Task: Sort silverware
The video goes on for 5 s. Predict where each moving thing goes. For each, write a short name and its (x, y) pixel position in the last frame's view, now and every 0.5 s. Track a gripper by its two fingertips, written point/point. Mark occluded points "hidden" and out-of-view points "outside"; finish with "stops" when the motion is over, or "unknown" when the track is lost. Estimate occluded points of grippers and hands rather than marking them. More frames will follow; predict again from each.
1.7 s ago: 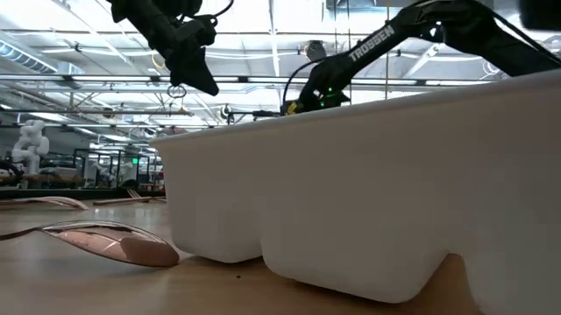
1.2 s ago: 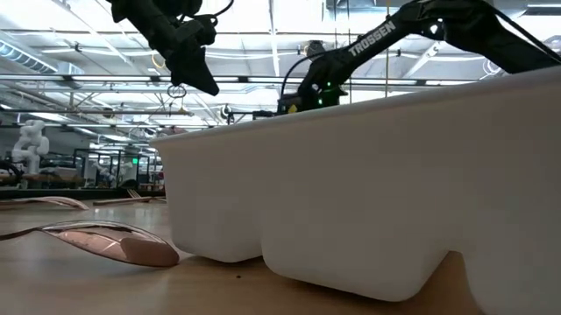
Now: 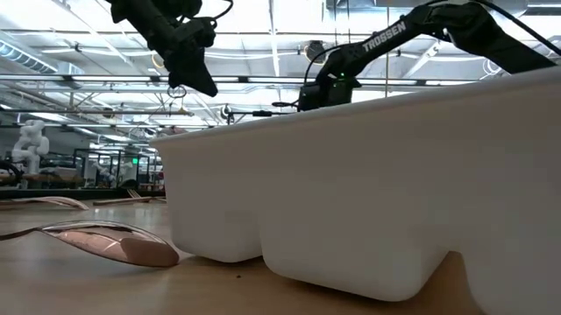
robot's right gripper: (322, 167)/(338, 170) (327, 183)/(346, 186) (321, 189)/(340, 192) (322, 194)/(337, 197) (322, 192)/(338, 196) (325, 190)/(339, 195) (320, 188)/(334, 194) (321, 189)/(335, 194) (320, 190)/(331, 194) (322, 191)/(326, 193) (324, 192)/(324, 192)

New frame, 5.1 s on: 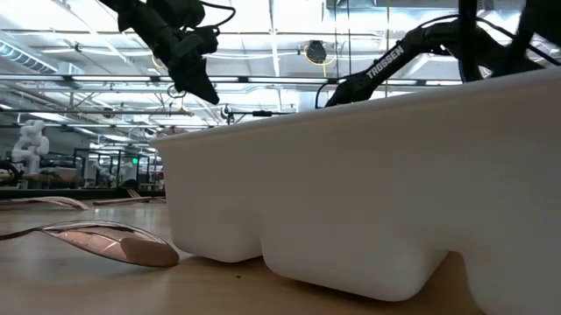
white plastic cutlery tray: (379, 189) (379, 189) (379, 189) (379, 189) (379, 189) (379, 189) (379, 189) (379, 189) (376, 188) (371, 185) (368, 184)
robot's left gripper: (217, 103)/(218, 101) (219, 101)/(220, 99) (219, 101)/(220, 99) (219, 101)/(220, 99) (223, 98)/(223, 97) (224, 97)/(225, 95) (224, 97)/(225, 96) (225, 104)/(226, 102) (227, 113)/(227, 112) (226, 113)/(227, 112) (237, 104)/(238, 103)
robot's right gripper: (322, 190)/(322, 190) (324, 175)/(326, 176) (317, 185)/(334, 189) (306, 187)/(322, 193) (305, 194)/(321, 199) (307, 194)/(322, 199) (304, 193)/(310, 195) (296, 188)/(304, 192) (292, 188)/(304, 193) (296, 190)/(299, 192) (297, 187)/(297, 187)

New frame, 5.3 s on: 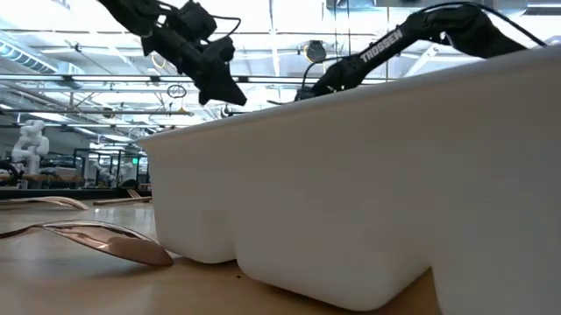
robot's left gripper: (246, 104)/(247, 102) (243, 156)/(244, 157) (269, 151)/(269, 151) (265, 173)/(265, 174) (267, 166)/(267, 167) (264, 171)/(262, 174) (267, 188)/(265, 190) (268, 185)/(265, 188) (273, 196)/(269, 198) (262, 204)/(262, 204) (256, 192)/(256, 192)
robot's right gripper: (299, 173)/(299, 173) (313, 136)/(319, 139) (339, 78)/(346, 86) (362, 56)/(369, 63) stops

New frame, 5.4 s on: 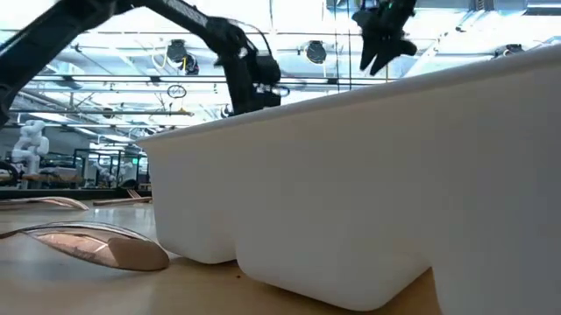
robot's left gripper: (256, 149)/(256, 149) (270, 102)/(270, 102) (277, 100)/(277, 100) (278, 98)/(278, 98) (284, 95)/(284, 95) (280, 97)/(280, 97) (234, 71)/(234, 71) (192, 12)/(192, 12) (169, 4)/(169, 4) stops
robot's right gripper: (361, 71)/(369, 75) (306, 76)/(314, 88) (303, 71)/(311, 83) (302, 72)/(310, 84) (306, 79)/(314, 91) (318, 95)/(326, 105) (304, 148)/(310, 152) (251, 157)/(253, 158) (227, 190)/(228, 185) (220, 190)/(226, 184) (229, 201)/(235, 196)

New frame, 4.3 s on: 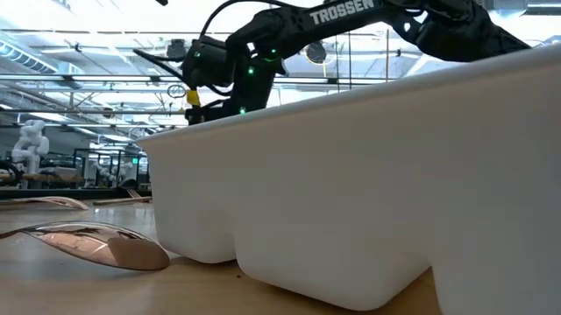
robot's left gripper: (166, 5)/(166, 5) (166, 5)/(166, 5) (166, 5)/(166, 5) (164, 10)/(164, 10) (162, 11)/(162, 11) (165, 11)/(165, 11) (210, 78)/(210, 78) (215, 164)/(228, 156) (200, 176)/(222, 167) (199, 192)/(222, 182) (203, 198)/(226, 186)
robot's right gripper: (224, 190)/(230, 184) (219, 204)/(227, 197) (234, 202)/(234, 202) (221, 160)/(224, 159) (291, 166)/(287, 165) (258, 165)/(258, 164) (296, 104)/(296, 108) (331, 72)/(332, 76) stops

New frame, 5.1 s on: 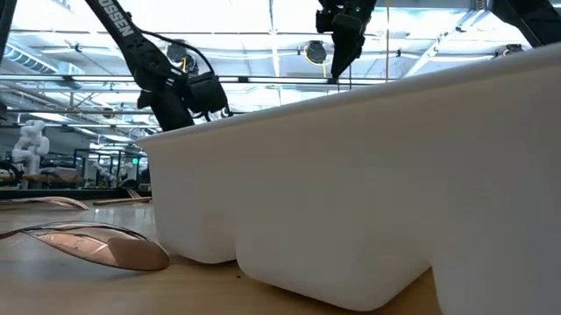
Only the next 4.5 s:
copper fork: hidden hidden hidden hidden hidden (259, 101) (247, 96) (292, 91) (310, 93) (313, 101)
robot's left gripper: (204, 203)/(227, 191) (210, 211)/(228, 201) (224, 203)/(226, 202) (248, 164)/(248, 164) (245, 110)/(245, 110) (258, 62)/(258, 62) (256, 65)/(256, 65) (298, 36)/(298, 36) (309, 72)/(309, 72) (305, 66)/(305, 66)
robot's right gripper: (333, 73)/(335, 77) (334, 73)/(335, 77) (332, 72)/(334, 76) (347, 67)/(349, 68) (338, 46)/(338, 55) (348, 61)/(350, 67) (360, 67)/(364, 73) stops

